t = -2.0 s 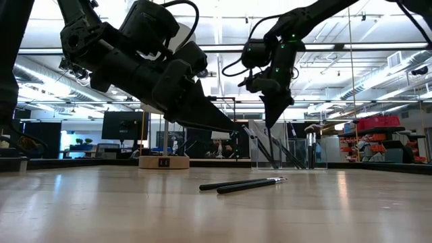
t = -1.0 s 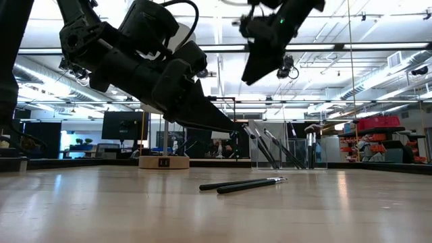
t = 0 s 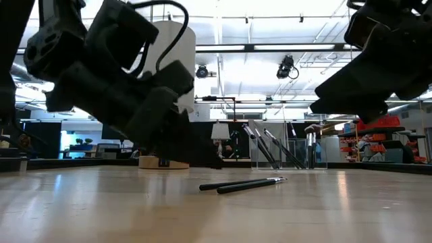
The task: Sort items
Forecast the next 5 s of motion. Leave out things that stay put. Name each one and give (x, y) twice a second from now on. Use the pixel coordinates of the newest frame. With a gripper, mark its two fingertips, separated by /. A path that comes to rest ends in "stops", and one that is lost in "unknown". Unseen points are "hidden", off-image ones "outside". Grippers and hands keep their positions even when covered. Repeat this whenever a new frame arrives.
black makeup brush: (241, 183) (238, 182) (236, 180) (239, 180) (233, 178) (243, 148) (265, 98) (285, 73) (287, 68) (305, 80) (302, 96)
robot's left gripper: (216, 164)/(220, 165) (243, 176)/(254, 177) (235, 187)/(247, 190) (245, 196)/(248, 199) (246, 202)/(247, 202) (250, 159)/(251, 159) (288, 100)/(290, 99) (310, 62)/(312, 60) (310, 62)/(313, 58) (265, 95)/(275, 91) (259, 98)/(269, 95)
robot's right gripper: (316, 94)/(312, 108) (329, 97)/(320, 111) (343, 105)/(330, 117) (346, 105)/(331, 117) (369, 123)/(347, 133) (341, 132)/(334, 137) (319, 132)/(316, 135) (327, 53)/(320, 62) (325, 56)/(324, 57) (337, 57)/(336, 57) (308, 80)/(308, 80)

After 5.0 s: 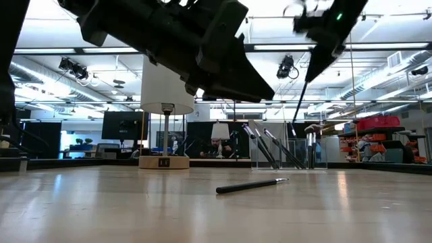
black makeup brush: (302, 96) (289, 112) (276, 128) (263, 144) stops
black makeup brush: (252, 185) (252, 185) (252, 185) (252, 185) (252, 185) (254, 184) (256, 182) (249, 182) (247, 181) (246, 175) (238, 177)
robot's left gripper: (259, 98)/(269, 95) (258, 101)/(269, 98) (258, 102)/(269, 99) (258, 102)/(269, 99) (258, 99)/(268, 95) (252, 144)/(263, 146) (244, 193)/(255, 197) (240, 210)/(240, 211) (240, 201)/(240, 202) (252, 175)/(253, 175) (261, 150)/(262, 149)
robot's right gripper: (308, 80)/(308, 80) (307, 116)/(307, 116) (295, 125)/(295, 124) (271, 113)/(275, 112) (281, 99)/(282, 99) (373, 90)/(362, 95) (368, 103)/(359, 106) (368, 102)/(359, 106) (371, 108)/(362, 111) (374, 120)/(365, 122) (371, 148)/(358, 151)

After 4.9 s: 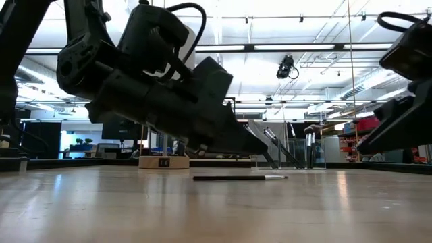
black makeup brush: (240, 178) (232, 175) (235, 176) (237, 177) (243, 163) (254, 129) (258, 114) (261, 107) stops
robot's left gripper: (264, 151)/(264, 151) (238, 176)/(246, 178) (233, 197)/(235, 198) (238, 196)/(238, 196) (259, 169)/(259, 169) (278, 117)/(278, 116) (280, 102)/(281, 101) (285, 95)/(286, 93) stops
robot's right gripper: (374, 148)/(362, 151) (369, 148)/(355, 151) (369, 147)/(355, 150) (374, 148)/(358, 151) (373, 148)/(358, 152) (336, 138)/(329, 140) (302, 92)/(300, 99) (297, 93)/(297, 94) (299, 90)/(298, 93) (298, 79)/(296, 86) (298, 115)/(295, 122)

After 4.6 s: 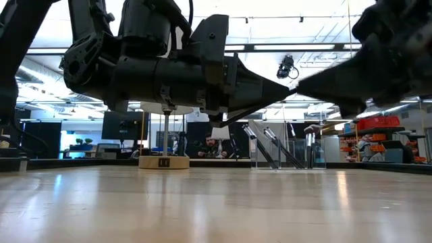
black makeup brush: (261, 107) (261, 108) (260, 108) (260, 107) (261, 109) (286, 92) (278, 90) (271, 110) (273, 135) (267, 142) (265, 144)
robot's left gripper: (285, 96)/(286, 94) (285, 96)/(286, 95) (285, 96)/(286, 95) (285, 96)/(286, 95) (285, 96)/(286, 94) (268, 120)/(276, 116) (262, 134)/(271, 129) stops
robot's right gripper: (301, 84)/(298, 89) (292, 105)/(289, 116) (292, 82)/(291, 87) (295, 89)/(292, 96) (294, 89)/(293, 89) (304, 83)/(304, 83) (275, 72)/(275, 72) (272, 111)/(272, 111) (274, 121)/(274, 121) (265, 123)/(267, 124) (253, 111)/(257, 112)

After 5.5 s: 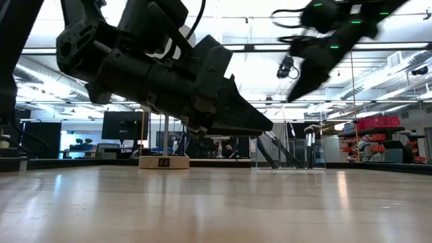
robot's left gripper: (261, 132)/(270, 127) (260, 130)/(269, 125) (260, 130)/(269, 124) (262, 123)/(272, 116) (263, 77)/(270, 63) (185, 65)/(185, 60) (148, 69)/(148, 69) (146, 73)/(146, 72) (135, 76)/(135, 76) (121, 71)/(121, 71) (121, 77)/(121, 76)
robot's right gripper: (285, 99)/(286, 100) (351, 74)/(349, 77) (353, 54)/(353, 54) (353, 50)/(353, 50) (359, 56)/(359, 56) (346, 80)/(346, 80) stops

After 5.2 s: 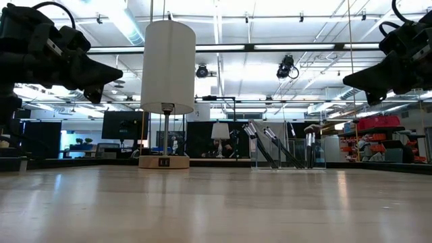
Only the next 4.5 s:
robot's right gripper: (346, 81)/(345, 82) (350, 70)/(349, 71) (354, 64)/(352, 66) stops

